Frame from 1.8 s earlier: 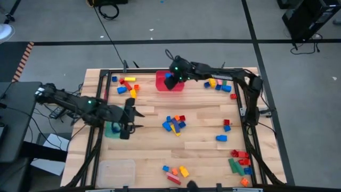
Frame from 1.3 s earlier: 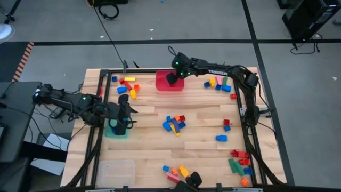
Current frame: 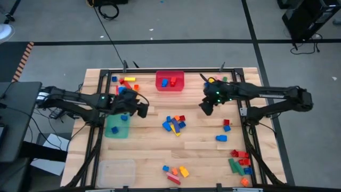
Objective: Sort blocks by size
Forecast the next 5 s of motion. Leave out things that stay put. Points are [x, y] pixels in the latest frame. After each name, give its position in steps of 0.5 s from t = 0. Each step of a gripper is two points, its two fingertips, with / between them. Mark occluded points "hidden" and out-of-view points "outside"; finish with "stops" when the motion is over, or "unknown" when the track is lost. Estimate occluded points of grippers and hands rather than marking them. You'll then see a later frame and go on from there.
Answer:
yellow block: hidden [133, 94] [133, 94] [134, 93] [134, 92] [138, 88] [156, 71] [163, 76] [170, 83] stops
robot's left gripper: [140, 100]/[148, 105] [135, 92]/[143, 91] [129, 91]/[137, 89] [129, 95]/[137, 94] [131, 94]/[136, 93] [137, 84]/[141, 84] [157, 63]/[161, 65] [164, 74]/[168, 76] [163, 74]/[167, 78] [167, 64]/[170, 69] [163, 71]/[167, 75]
robot's right gripper: [199, 106]/[202, 101] [200, 105]/[203, 101] [198, 102]/[202, 98] [198, 101]/[202, 97] [198, 100]/[202, 96] [198, 99]/[202, 95] [199, 97]/[203, 94] [199, 97]/[203, 94] [199, 97]/[203, 94] [197, 90]/[202, 86] [198, 78]/[204, 74]

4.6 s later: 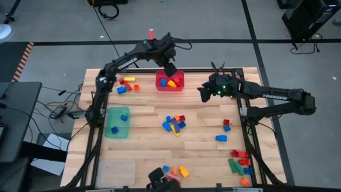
yellow block: hidden [212, 82] [212, 82] [212, 82] [212, 83] [197, 72] [177, 77] [175, 81] stops
small blue block: [207, 85] hidden [207, 85] [207, 85] [201, 99] [201, 99] [201, 99] [201, 99] [201, 99] hidden hidden
robot's left gripper: [167, 64]/[171, 69] [162, 72]/[166, 77] [158, 78]/[162, 83] [149, 81]/[153, 87] [149, 82]/[152, 87] [149, 80]/[152, 85] stops
robot's right gripper: [197, 88]/[202, 85] [199, 75]/[205, 72] [209, 73]/[217, 71] [208, 81]/[215, 80] [208, 84]/[212, 83] [195, 72]/[199, 71] [173, 74]/[176, 72] [172, 79]/[179, 75] [183, 73]/[188, 70] [199, 93]/[205, 89] [216, 121]/[223, 118]

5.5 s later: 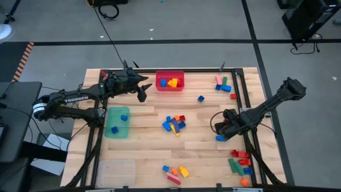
small blue block: hidden hidden hidden hidden [181, 112] [145, 108] [146, 102] [147, 96] [167, 91] [176, 95] [176, 94]
robot's left gripper: [149, 78]/[152, 84] [149, 78]/[152, 84] [148, 76]/[152, 82] [146, 81]/[149, 89] [133, 89]/[133, 98] [132, 96]/[131, 104] [136, 98]/[135, 106] [144, 89]/[145, 98] [151, 87]/[152, 96] [162, 91]/[163, 100] [171, 94]/[172, 103]
robot's right gripper: [224, 128]/[231, 127] [223, 130]/[230, 129] [225, 130]/[230, 129] [213, 121]/[217, 119] [175, 114]/[178, 109] [139, 112]/[141, 107] [141, 108]/[145, 103] [144, 98]/[148, 94] [162, 94]/[166, 90] [176, 99]/[179, 95] [171, 98]/[171, 95]

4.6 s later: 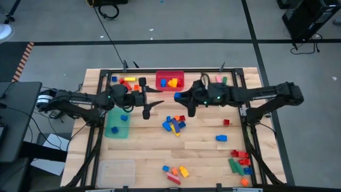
small blue block: [177, 96] [175, 94] [173, 94] [173, 96] [163, 86] hidden hidden [117, 123] stops
robot's left gripper: [163, 92]/[164, 101] [172, 94]/[173, 103] [173, 92]/[174, 101] [175, 92]/[176, 99] [162, 82]/[164, 88] [126, 101]/[130, 105] [118, 116]/[122, 119] [115, 118]/[122, 121] [126, 107]/[131, 112] [144, 101]/[146, 108] [150, 97]/[152, 105]
robot's right gripper: [175, 98]/[176, 95] [171, 98]/[171, 95] [171, 97]/[171, 94] [171, 98]/[171, 95] [174, 93]/[174, 91] [174, 97]/[174, 95] [173, 100]/[174, 97] [173, 103]/[174, 100] [172, 102]/[173, 97] [190, 113]/[194, 108] [211, 130]/[216, 128]

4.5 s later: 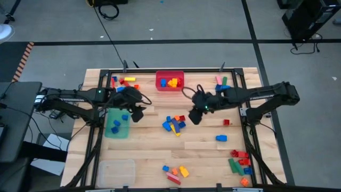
small red block: [234, 154] [234, 154] [234, 154] [234, 154] [235, 153] [235, 153] [216, 145] [191, 123] [174, 106] [173, 104] [174, 107]
robot's left gripper: [144, 101]/[146, 108] [150, 97]/[152, 105] [151, 97]/[152, 105] [151, 97]/[152, 105] [151, 97]/[152, 105] [151, 97]/[152, 105] [152, 97]/[153, 105] [155, 96]/[157, 104] [163, 99]/[162, 109] [170, 103]/[169, 112] [178, 104]/[177, 113]
robot's right gripper: [190, 113]/[194, 108] [211, 130]/[216, 128] [218, 144]/[224, 143] [226, 151]/[234, 147] [230, 155]/[238, 151] [234, 154]/[237, 151] [220, 150]/[224, 148] [188, 121]/[191, 119] [172, 108]/[173, 105] [172, 106]/[172, 104] [172, 109]/[172, 107]

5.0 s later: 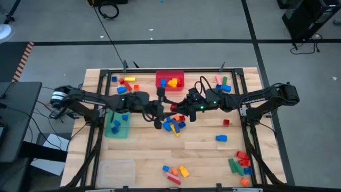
small red block: [174, 107] [169, 105] [163, 102] hidden hidden [125, 125] stops
robot's left gripper: [178, 104]/[177, 113] [178, 106]/[177, 112] [174, 101]/[174, 107] [136, 101]/[139, 105] [117, 114]/[122, 116] [115, 116]/[123, 118] [134, 115]/[139, 119] [158, 133]/[158, 142] [174, 158]/[172, 167] [171, 169]/[168, 177] [170, 171]/[167, 179]
robot's right gripper: [172, 109]/[172, 107] [172, 110]/[172, 108] [172, 108]/[172, 103] [174, 112]/[175, 107] [174, 113]/[175, 108] [177, 117]/[177, 112] [195, 124]/[198, 118] [206, 139]/[209, 132] [213, 145]/[215, 137] stops

